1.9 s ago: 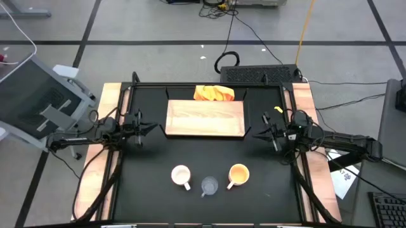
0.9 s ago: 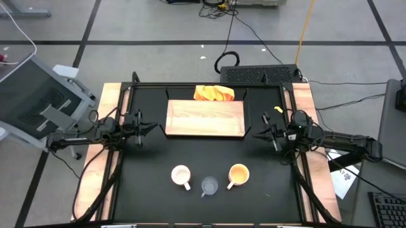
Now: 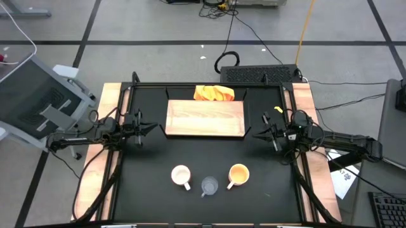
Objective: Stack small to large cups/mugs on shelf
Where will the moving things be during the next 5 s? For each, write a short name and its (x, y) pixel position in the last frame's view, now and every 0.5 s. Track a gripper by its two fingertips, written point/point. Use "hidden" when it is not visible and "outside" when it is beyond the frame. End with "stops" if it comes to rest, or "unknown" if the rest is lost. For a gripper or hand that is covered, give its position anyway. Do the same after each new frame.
left gripper: (158, 125)/(158, 124) (158, 125)/(158, 124) (158, 125)/(158, 124) (158, 125)/(158, 124) (157, 125)/(157, 124) (154, 135)/(154, 133) (151, 132)/(151, 131) stops
right gripper: (252, 137)/(252, 135) (252, 137)/(252, 135) (253, 136)/(253, 134) (253, 136)/(253, 134) (254, 136)/(254, 134) (255, 132)/(255, 130) (247, 132)/(247, 130) (231, 137)/(231, 135) (222, 144)/(222, 142) (209, 151)/(208, 150) (199, 153)/(198, 151)

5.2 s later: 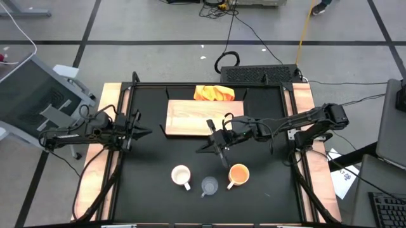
right gripper: (196, 153)/(195, 151) (196, 160)/(194, 158) (194, 167)/(192, 166) (193, 168)/(191, 168) (194, 171)/(191, 171) (195, 178)/(192, 178) (194, 178)/(191, 178) (194, 174)/(192, 173) (202, 168)/(200, 167) (217, 161)/(215, 160) (231, 154)/(230, 153)

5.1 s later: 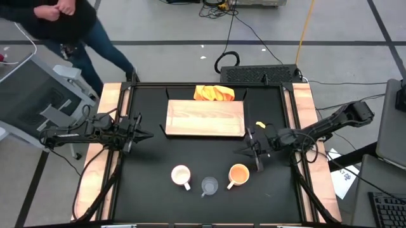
left gripper: (154, 136)/(154, 134) (154, 138)/(154, 137) (156, 144)/(156, 142) (161, 152)/(162, 150) (170, 159)/(171, 156) (176, 166)/(178, 162) (178, 173)/(181, 171) (178, 174)/(181, 172) stops

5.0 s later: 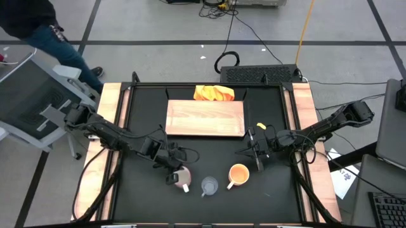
white patterned mug: (181, 178) (185, 169) (187, 165) (189, 161) stops
left gripper: (175, 174)/(179, 172) (178, 165)/(182, 163) (181, 161)/(184, 159) (183, 157)/(187, 155) (183, 156)/(187, 155) (183, 157)/(188, 154) (179, 156)/(190, 152) (170, 147)/(181, 142) (168, 148)/(178, 144) (163, 143)/(168, 140) (161, 147)/(163, 145)

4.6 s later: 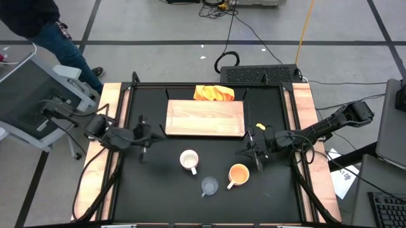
left gripper: (162, 142)/(166, 139) (160, 148)/(162, 146) (162, 151)/(163, 149) (162, 152)/(163, 151) stops
right gripper: (235, 154)/(234, 153) (235, 154)/(234, 153) (235, 154)/(234, 153) (232, 153)/(231, 151) (227, 148)/(226, 146) (216, 138)/(215, 136) (200, 142)/(198, 139) (195, 147)/(191, 142) (195, 149)/(191, 146) (196, 153)/(191, 150) (196, 158)/(190, 154)

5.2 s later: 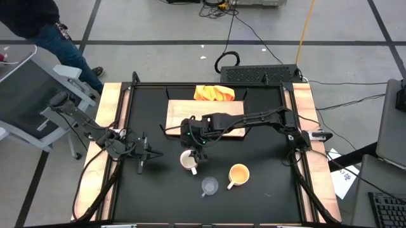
white patterned mug: (189, 161) (189, 161) (190, 161) (190, 161) (191, 161) (191, 160) (195, 154) (201, 151) (206, 146) (206, 141) (201, 131)
right gripper: (197, 160)/(189, 156) (197, 160)/(189, 156) (196, 159)/(189, 155) (195, 157)/(189, 154) (194, 154)/(188, 152) (192, 152)/(187, 151) (196, 146)/(191, 145) (202, 142)/(198, 141) (208, 135)/(204, 134) (209, 130)/(205, 128) (203, 121)/(200, 119)

